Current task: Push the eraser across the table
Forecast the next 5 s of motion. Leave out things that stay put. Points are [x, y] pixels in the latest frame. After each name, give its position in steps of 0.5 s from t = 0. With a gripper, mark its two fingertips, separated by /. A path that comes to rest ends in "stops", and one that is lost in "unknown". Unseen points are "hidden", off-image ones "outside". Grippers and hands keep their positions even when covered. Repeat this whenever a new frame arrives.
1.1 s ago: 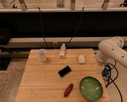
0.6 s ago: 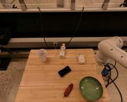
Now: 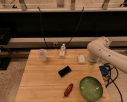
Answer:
black eraser: [65, 71] [65, 71] [65, 71] [65, 71] [65, 71] [65, 71] [64, 71] [63, 72] [58, 73] [57, 73] [56, 74]
robot's right gripper: [90, 73]/[86, 59] [84, 74]/[80, 61] [82, 75]/[77, 63] [80, 76]/[76, 64] [78, 74]/[75, 67] [76, 71]/[76, 70] [72, 71]/[71, 70] [68, 71]/[68, 71] [64, 72]/[63, 71] [63, 72]/[62, 71] [61, 72]/[61, 72]

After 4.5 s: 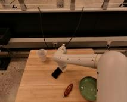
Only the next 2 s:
black eraser: [57, 73] [56, 74] [55, 76] [53, 80] [53, 81]
robot's right gripper: [63, 72]/[62, 71] [61, 72]/[61, 72] [56, 74]/[55, 73] [52, 75]/[52, 75] [53, 76]/[52, 76]

